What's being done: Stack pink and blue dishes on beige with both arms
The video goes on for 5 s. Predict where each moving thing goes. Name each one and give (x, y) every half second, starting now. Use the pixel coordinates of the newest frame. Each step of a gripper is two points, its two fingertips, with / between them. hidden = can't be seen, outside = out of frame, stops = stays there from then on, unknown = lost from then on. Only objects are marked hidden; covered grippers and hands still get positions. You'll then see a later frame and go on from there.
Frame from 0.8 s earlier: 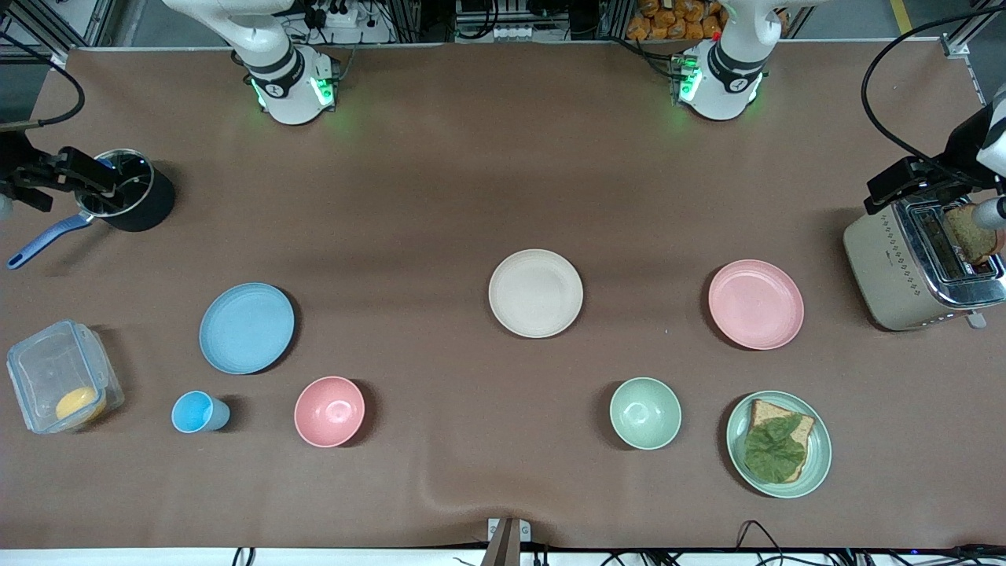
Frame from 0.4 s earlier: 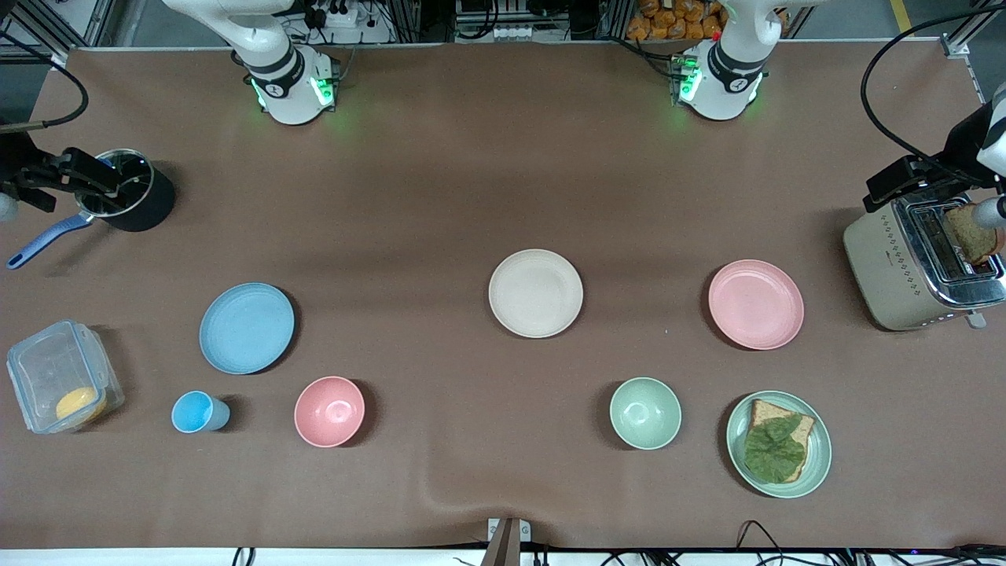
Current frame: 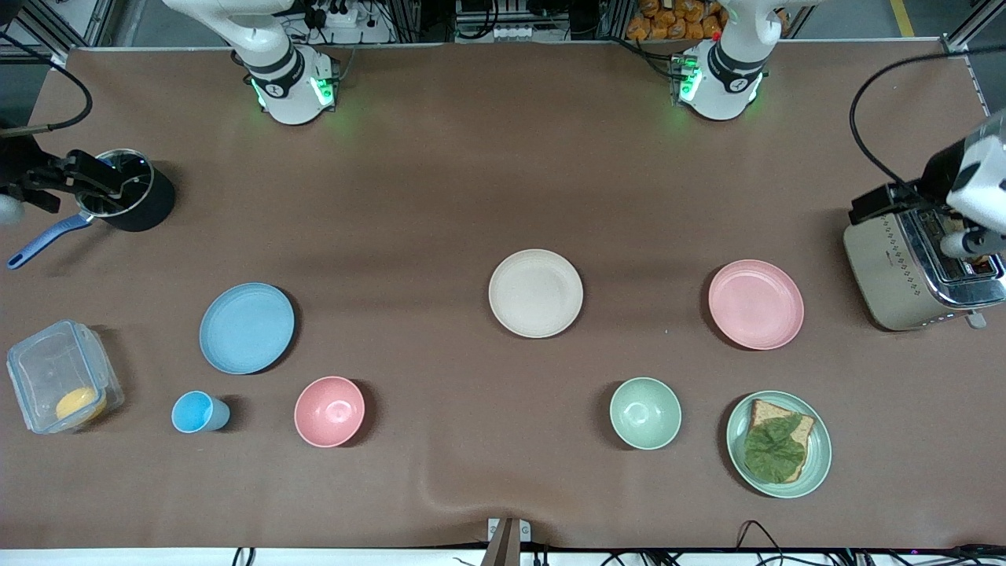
pink plate: (756, 303) (756, 303) (756, 303) (756, 303) (756, 304) (755, 307) (738, 310) (661, 297) (554, 277) (543, 286) (538, 286)
blue plate: (247, 329) (247, 329) (247, 329) (247, 329) (247, 329) (247, 329) (247, 329) (247, 329) (245, 335) (239, 325) (274, 306)
robot's left gripper: (854, 220)/(914, 209) (830, 277)/(875, 263) (803, 289)/(842, 276) (783, 301)/(819, 289) (780, 301)/(806, 292) (790, 298)/(794, 297) (796, 301)/(798, 301) (705, 284)/(707, 284) (593, 263)/(595, 262) (584, 273)/(585, 272) (579, 273)/(581, 272)
robot's right gripper: (61, 207)/(126, 203) (94, 234)/(152, 232) (138, 276)/(183, 280) (162, 315)/(205, 319) (169, 322)/(209, 327) (172, 327)/(212, 332) (183, 332)/(221, 337) (196, 333)/(216, 336) (205, 332)/(208, 332) (190, 316)/(192, 317) (227, 298)/(229, 298)

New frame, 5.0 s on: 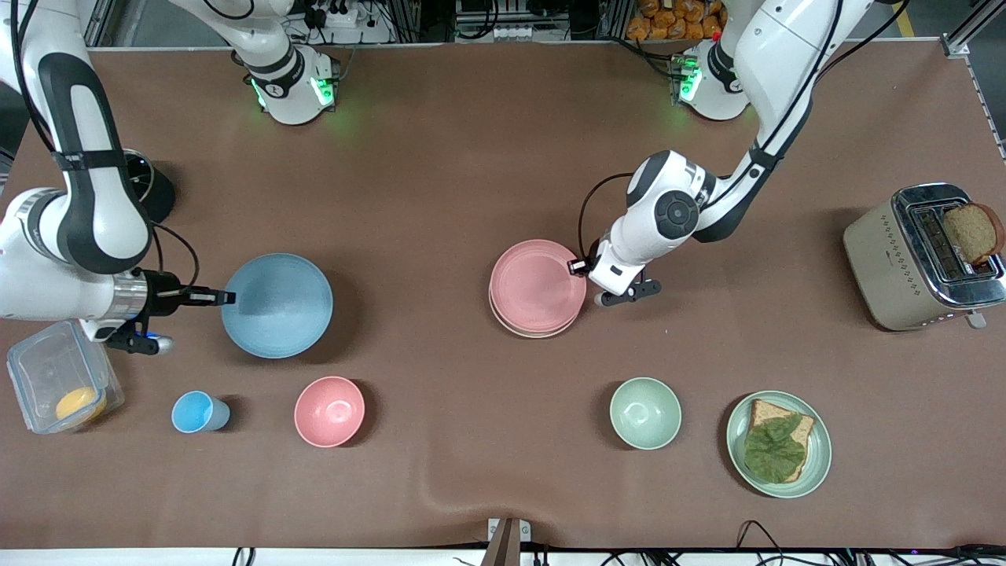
blue plate: (277, 305) (334, 294) (404, 286) (474, 277) (523, 274) (534, 281) stops
robot's left gripper: (578, 273)/(580, 272) (573, 288)/(589, 285) (706, 323)/(751, 311) (829, 261)/(890, 251) (855, 237)/(921, 228) (849, 231)/(914, 222) (847, 226)/(912, 218) (851, 222)/(916, 214) (845, 214)/(910, 207) (840, 207)/(904, 200) (841, 205)/(905, 199)
robot's right gripper: (231, 297)/(233, 297) (290, 290)/(292, 290) (364, 273)/(365, 273) (455, 261)/(457, 261) (481, 268)/(483, 268) (492, 271)/(495, 271) (462, 283)/(493, 285) (282, 293)/(325, 293) (133, 270)/(184, 265) (52, 225)/(122, 215) (51, 219)/(119, 214)

